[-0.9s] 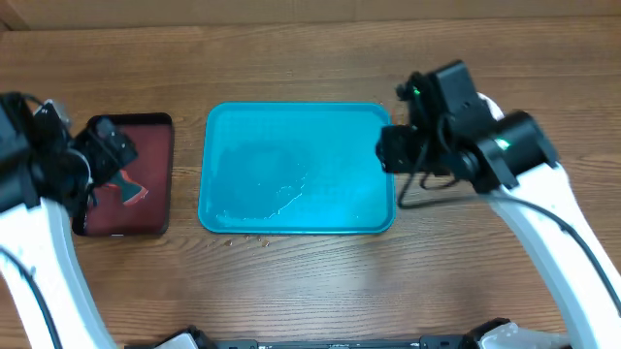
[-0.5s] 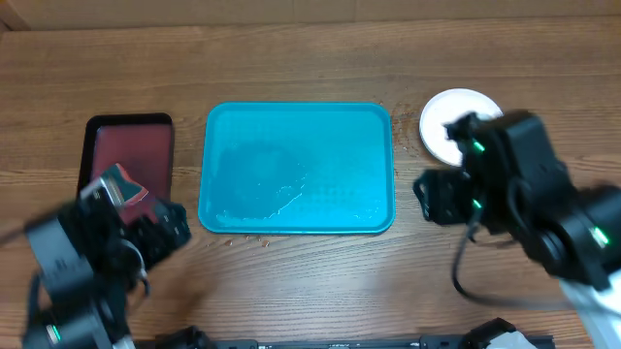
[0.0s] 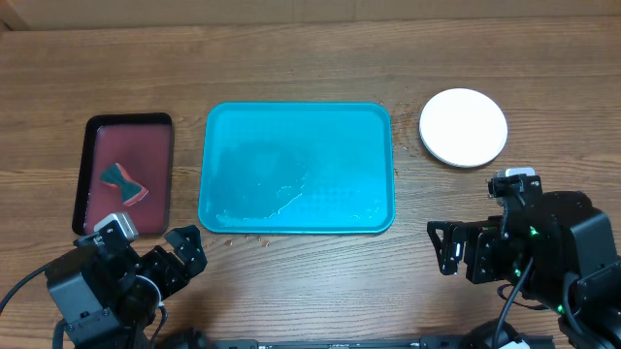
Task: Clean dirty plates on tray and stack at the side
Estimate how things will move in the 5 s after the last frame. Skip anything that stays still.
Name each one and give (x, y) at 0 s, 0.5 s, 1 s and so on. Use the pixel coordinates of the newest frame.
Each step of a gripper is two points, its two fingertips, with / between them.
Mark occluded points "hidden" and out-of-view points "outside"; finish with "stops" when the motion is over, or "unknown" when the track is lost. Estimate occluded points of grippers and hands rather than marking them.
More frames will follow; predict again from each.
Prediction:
robot's left gripper: (152, 260)/(195, 230) (152, 259)/(194, 230) (152, 259)/(195, 230) (153, 260)/(195, 230) (153, 260)/(195, 230) (153, 260)/(195, 230) (153, 260)/(195, 230) (153, 260)/(195, 230) (153, 260)/(195, 230) (154, 259)/(197, 231) (172, 249)/(217, 232)
robot's right gripper: (429, 227)/(487, 220) (429, 227)/(487, 220) (431, 220)/(486, 217) (433, 220)/(481, 216) (430, 208)/(476, 201) (445, 196)/(492, 193) (463, 192)/(512, 196) stops

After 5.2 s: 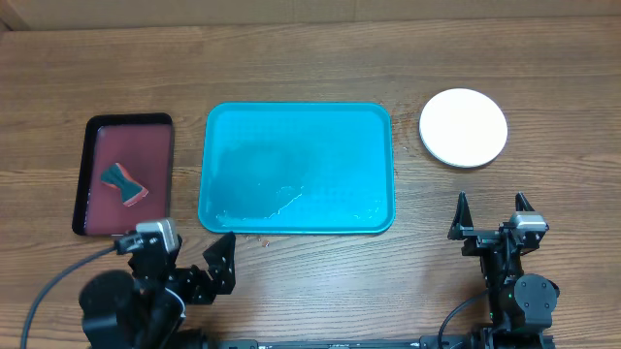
robot's left gripper: (182, 237)/(231, 235) (188, 204)/(240, 217) (191, 196)/(242, 209) (180, 204)/(230, 207) (178, 204)/(228, 206) (167, 206)/(219, 205) stops

